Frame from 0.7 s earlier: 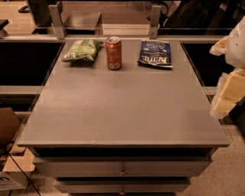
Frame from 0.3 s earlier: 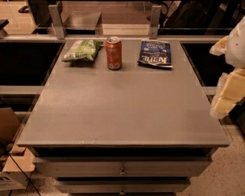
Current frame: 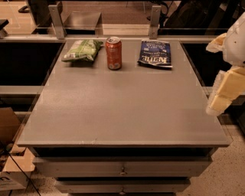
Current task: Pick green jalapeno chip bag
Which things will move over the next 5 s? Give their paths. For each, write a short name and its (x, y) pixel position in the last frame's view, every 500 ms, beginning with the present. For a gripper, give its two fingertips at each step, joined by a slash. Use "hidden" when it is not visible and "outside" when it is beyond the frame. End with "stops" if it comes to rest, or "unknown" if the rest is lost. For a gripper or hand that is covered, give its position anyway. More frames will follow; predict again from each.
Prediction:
robot gripper: (211, 112)/(207, 49) (180, 103)/(181, 37) (160, 95)/(163, 29) (147, 89)/(149, 22) (126, 79)/(126, 13) (113, 70)/(110, 9) (103, 66)/(100, 9) (96, 65)/(93, 11) (88, 64)/(86, 14) (83, 64)/(81, 19) (82, 65)/(82, 25)

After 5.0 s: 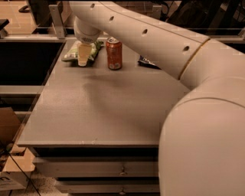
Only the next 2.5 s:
green jalapeno chip bag: (82, 51) (82, 51) (82, 49) (81, 46) (80, 46) (77, 41)
robot gripper: (82, 65)/(82, 25) (84, 64)/(85, 29) (85, 59)/(86, 34) (86, 53)/(87, 38) (86, 48)/(87, 44) (83, 39)/(83, 35)

